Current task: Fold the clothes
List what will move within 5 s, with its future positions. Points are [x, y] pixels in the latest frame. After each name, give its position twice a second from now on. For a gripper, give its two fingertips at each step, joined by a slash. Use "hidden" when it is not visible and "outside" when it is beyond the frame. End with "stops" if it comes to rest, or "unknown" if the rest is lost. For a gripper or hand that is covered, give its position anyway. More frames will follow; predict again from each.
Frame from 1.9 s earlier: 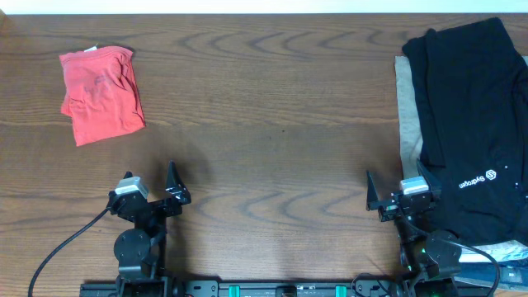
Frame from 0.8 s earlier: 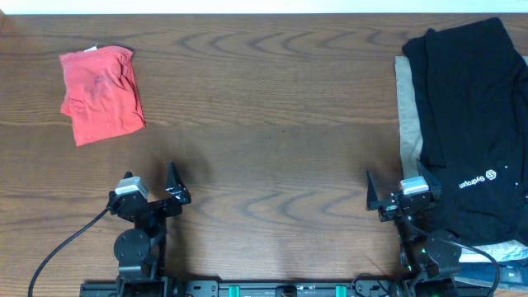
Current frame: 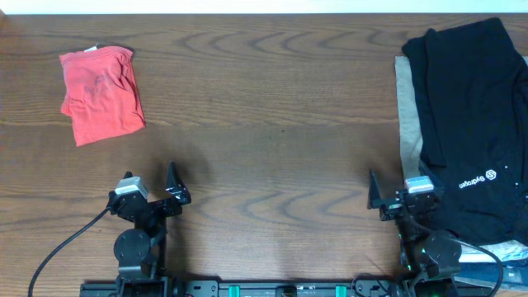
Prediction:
black T-shirt with white logo: [472, 132] [472, 132] [472, 132] [472, 132] [454, 132] [424, 132] [383, 135] [353, 139] stops
robot's left gripper: [131, 173]/[172, 164] [131, 167]/[172, 157] [141, 151]/[181, 141] [143, 154]/[183, 144] [143, 154]/[183, 144] [142, 154]/[183, 144] [142, 154]/[183, 144] [160, 147]/[197, 138] [229, 156]/[263, 158] [248, 157]/[249, 157] [211, 124]/[215, 123]
robot's right gripper: [372, 170]/[417, 161] [384, 163]/[431, 160] [389, 149]/[432, 150] [418, 170]/[454, 181] [436, 182]/[436, 182] [366, 148]/[366, 148] [256, 147]/[274, 134] [315, 139]/[353, 136] [339, 152]/[378, 154] [343, 158]/[383, 160] [349, 157]/[389, 160]

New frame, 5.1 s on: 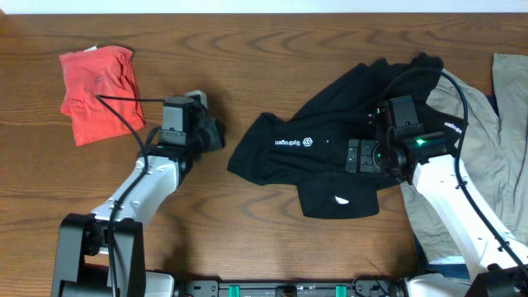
black T-shirt with white logo: [353, 139] [353, 137] [353, 135] [321, 120] [289, 104] [276, 98] [276, 98] [277, 98] [270, 102] [239, 117] [239, 118]
khaki trousers: [472, 160] [472, 160] [472, 160] [468, 157] [465, 153] stops
robot's left gripper: [211, 132]/[228, 129] [231, 152]/[264, 152] [237, 143]/[237, 143] [152, 83]/[187, 69] [209, 153]/[242, 142] [218, 162]/[219, 161] [139, 131]/[151, 121] [212, 146]/[236, 135] [224, 161]/[225, 160] [114, 141]/[143, 115] [185, 201]/[214, 177]

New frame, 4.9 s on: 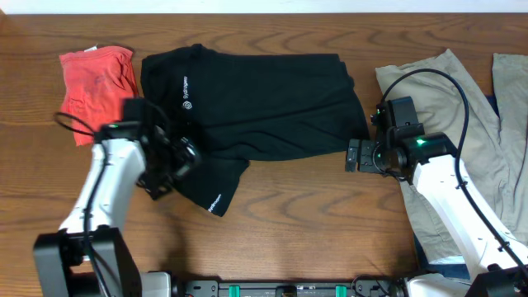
black T-shirt with white logo: [239, 118] [239, 118] [232, 125] [233, 129] [235, 131] [248, 135] [252, 120] [252, 116] [252, 116] [252, 116] [257, 128]
robot's left gripper: [174, 189]/[205, 166] [215, 208]/[221, 200] [178, 218]/[178, 217] [166, 228]/[166, 227] [168, 229]/[169, 228] [187, 218]/[188, 218] [183, 159]/[184, 159] [180, 128]/[181, 127] [178, 145]/[197, 128] [162, 164]/[184, 146] [167, 184]/[174, 179]
robot's right gripper: [348, 158]/[388, 162] [348, 159]/[388, 163] [340, 157]/[375, 165] [333, 156]/[358, 169] [358, 171]/[358, 171] [386, 169]/[386, 169] [383, 145]/[383, 145] [375, 125]/[375, 125] [363, 120]/[383, 127] [369, 133]/[385, 139] [386, 159]/[386, 159]

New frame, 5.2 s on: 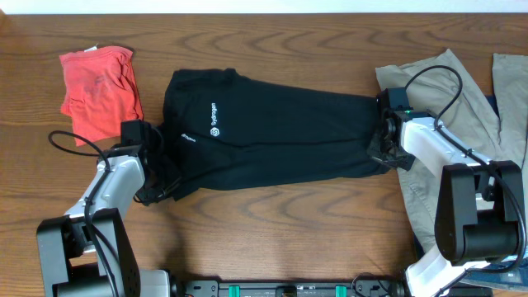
black T-shirt with white logo: [260, 134] [260, 138] [260, 139] [260, 139] [260, 139] [261, 142] [263, 147] [264, 150] [264, 151] [264, 153] [263, 159]
robot's left gripper: [166, 192]/[173, 186] [143, 162]/[168, 146] [153, 89]/[182, 78] [172, 86]/[196, 75] [186, 82]/[186, 82] [185, 89]/[186, 88] [183, 107]/[184, 106] [167, 133]/[168, 133] [171, 131]/[171, 131] [175, 140]/[176, 139] [175, 160]/[176, 160]
robot's right gripper: [388, 162]/[390, 163] [376, 151]/[403, 163] [363, 131]/[395, 140] [362, 136]/[394, 145] [362, 135]/[394, 145] [360, 118]/[387, 125] [353, 98]/[374, 107] [360, 88]/[380, 98] [367, 96]/[367, 96] [369, 104]/[369, 104] [399, 144]/[399, 144]

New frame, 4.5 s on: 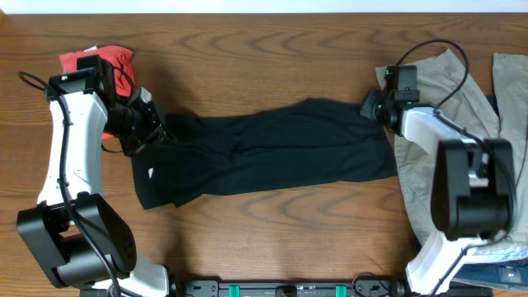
black T-shirt with white logo: [264, 153] [263, 160] [262, 164] [262, 164] [262, 164] [262, 164] [263, 163] [259, 163] [254, 163] [247, 163] [241, 164]
robot's left gripper: [175, 142]/[176, 142] [175, 161]/[175, 161] [168, 168]/[170, 167] [162, 170]/[171, 165] [169, 158]/[184, 151] [175, 158]/[190, 151] stops
robot's right gripper: [370, 106]/[370, 106] [401, 146]/[401, 146] [399, 155]/[420, 163] [386, 148]/[415, 156] [377, 146]/[406, 151] [370, 157]/[393, 158] [378, 151]/[381, 151] [373, 148]/[374, 148] [350, 144]/[351, 144] [302, 152]/[303, 152] [256, 157]/[277, 149]

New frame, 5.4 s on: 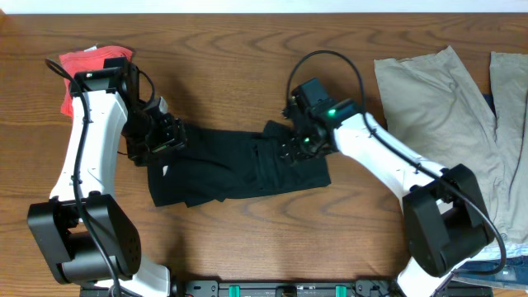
black T-shirt with white logo: [235, 164] [235, 164] [235, 164] [239, 165] [219, 162] [229, 160] [239, 159] [243, 158] stops
robot's left gripper: [164, 160]/[190, 150] [149, 163]/[184, 156] [155, 180]/[189, 173] [179, 176]/[180, 176] [151, 162]/[153, 162] [194, 146]/[196, 146] [244, 153]/[253, 153] [240, 132]/[258, 128] [186, 137]/[214, 126] [203, 150]/[225, 140] [205, 137]/[207, 137]
robot's right gripper: [281, 157]/[305, 151] [309, 151]/[337, 149] [310, 153]/[338, 150] [311, 153]/[339, 151] [326, 148]/[355, 147] [340, 147]/[370, 148] [340, 149]/[371, 149] [322, 149]/[350, 148] [275, 160]/[302, 150] [270, 158]/[297, 148] [286, 156]/[314, 148]

